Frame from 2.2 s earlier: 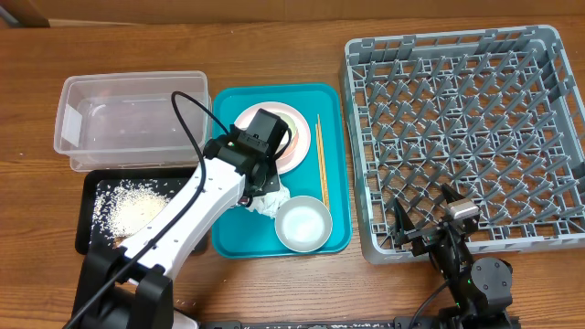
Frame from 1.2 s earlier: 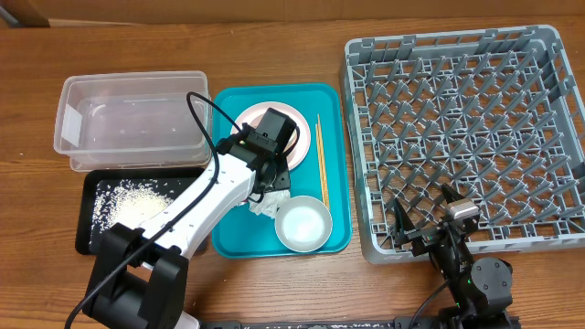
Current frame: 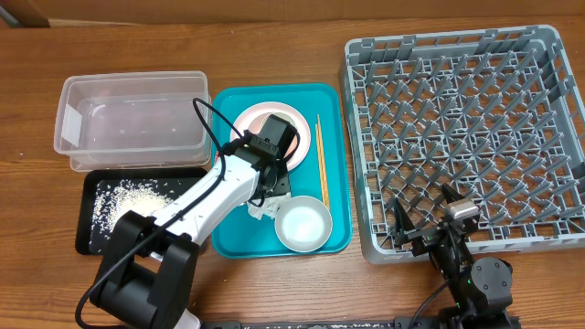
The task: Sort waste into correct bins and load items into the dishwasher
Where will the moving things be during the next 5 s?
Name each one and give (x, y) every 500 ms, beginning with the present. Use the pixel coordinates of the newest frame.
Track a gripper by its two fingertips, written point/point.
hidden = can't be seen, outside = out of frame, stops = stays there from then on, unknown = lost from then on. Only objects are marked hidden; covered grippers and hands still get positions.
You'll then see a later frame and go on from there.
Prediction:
crumpled white napkin: (272, 200) (272, 201) (275, 194) (273, 179) (234, 131) (173, 108) (174, 120) hidden hidden (180, 112) (180, 112)
crumpled white napkin: (261, 204) (261, 204) (265, 198) (262, 184) (224, 138) (163, 118) (162, 132) (156, 134) (149, 137) (144, 139) (144, 139)
robot's left gripper: (260, 188)/(276, 185) (268, 187)/(268, 187) (268, 179)/(269, 179) (266, 174)/(266, 174) (215, 113)/(215, 113) (155, 96)/(155, 96) (155, 113)/(159, 111) (156, 120)/(174, 109) (195, 161)/(209, 156) (221, 198)/(221, 198) (224, 202)/(233, 200)

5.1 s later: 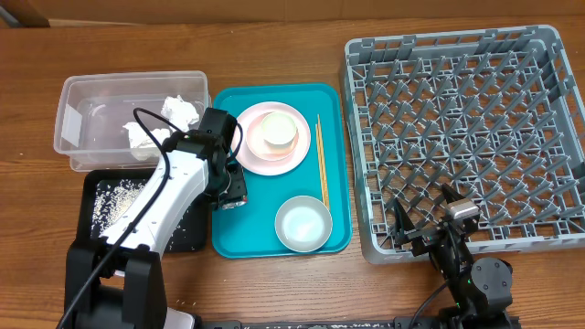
red snack wrapper: (229, 183) (229, 183) (229, 183) (229, 184) (231, 187) (214, 172) (186, 146) (157, 120) (151, 122) hidden hidden
robot's left gripper: (222, 199)/(235, 196) (222, 194)/(232, 192) (221, 195)/(234, 191) (220, 199)/(234, 196) (221, 199)/(232, 197) (226, 198)/(226, 198) (233, 176)/(234, 176) (168, 128)/(168, 128) (127, 141)/(140, 131) (151, 131)/(168, 116) (231, 159)/(231, 159)

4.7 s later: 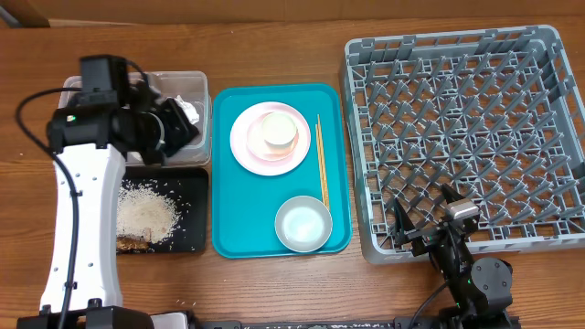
robot's left gripper: (197, 134)/(198, 133) (253, 159)/(253, 159) (259, 165)/(259, 165) (258, 164)/(258, 164) (258, 164)/(258, 164) (260, 165)/(260, 165) (260, 164)/(261, 164) (257, 145)/(259, 144) (246, 126)/(262, 119) (257, 133)/(265, 129) (260, 135)/(260, 135)
robot's right gripper: (397, 200)/(442, 186) (397, 200)/(442, 186) (397, 200)/(442, 186) (404, 196)/(451, 186) (378, 216)/(417, 188) (385, 216)/(420, 190) (384, 163)/(425, 160) (346, 144)/(376, 151) (374, 142)/(416, 148) (377, 142)/(419, 148) (381, 138)/(425, 145)

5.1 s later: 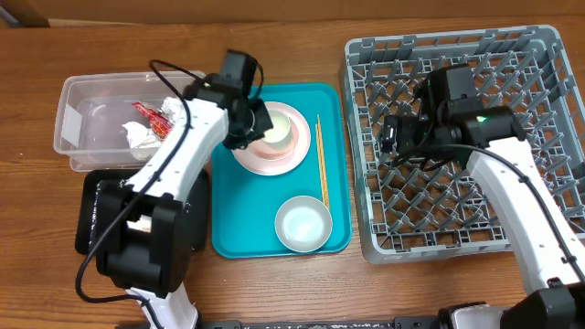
white cup: (275, 128) (313, 120) (317, 126) (314, 126) (304, 121) (300, 117) (302, 114) (307, 118) (312, 123) stops
robot's left gripper: (258, 132)/(258, 132) (290, 118)/(290, 118) (301, 127)/(301, 127) (275, 115)/(275, 115) (276, 116)/(276, 116) (276, 115)/(276, 115) (280, 110)/(280, 110) (285, 110)/(285, 110) (290, 116)/(290, 116) stops
robot's right gripper: (382, 137)/(426, 143) (358, 142)/(395, 138) (344, 164)/(367, 154) (339, 154)/(351, 133) (345, 138)/(355, 120) (348, 130)/(356, 108) (351, 129)/(354, 104) (353, 126)/(357, 104) (353, 118)/(357, 112) (352, 134)/(344, 118) (338, 149)/(331, 124)

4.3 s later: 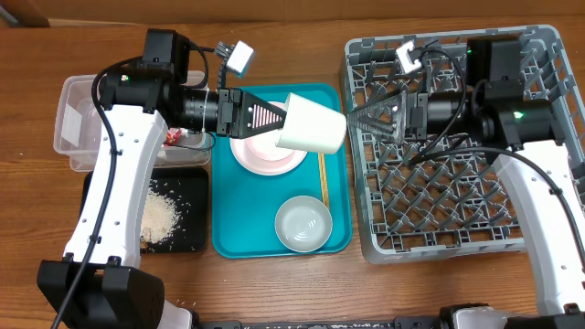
white cup: (312, 124) (313, 124) (314, 124) (314, 123) (313, 121) (318, 116) (351, 105) (389, 91) (383, 91) (381, 95) (380, 100)
robot's left gripper: (290, 118)/(290, 118) (291, 117)/(291, 117) (295, 119)/(295, 119) (296, 120)/(296, 120) (304, 129)/(306, 130) (274, 113)/(278, 114) (264, 116)/(276, 117) (248, 119)/(275, 122) (231, 122)/(264, 127) stops
robot's right gripper: (351, 121)/(354, 114) (347, 145)/(336, 123) (325, 153)/(321, 129) (324, 148)/(321, 128) (322, 142)/(323, 123) (323, 139)/(330, 123) (360, 118)/(385, 115) (382, 111)/(411, 110) (377, 109)/(404, 109) (375, 115)/(402, 115) (371, 115)/(405, 115)

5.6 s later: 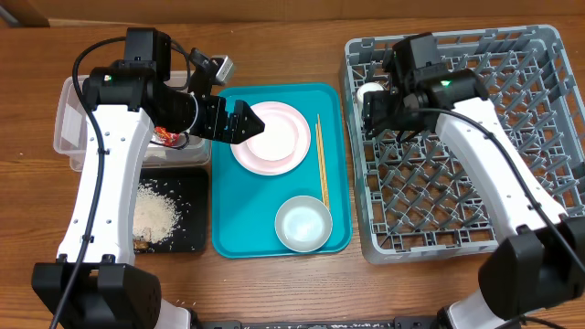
robot's left gripper: (230, 122)/(263, 127) (230, 122)/(263, 127) (230, 122)/(263, 127) (223, 109)/(258, 116) (169, 101)/(207, 100) stops
robot's right gripper: (363, 117)/(396, 118) (332, 142)/(363, 141) (307, 170)/(338, 164) (293, 190)/(325, 182) (301, 212)/(332, 204) (307, 216)/(330, 210) (307, 212)/(324, 207) (306, 208)/(320, 202) (311, 206)/(318, 202) (311, 209)/(316, 205) (311, 209)/(316, 206)

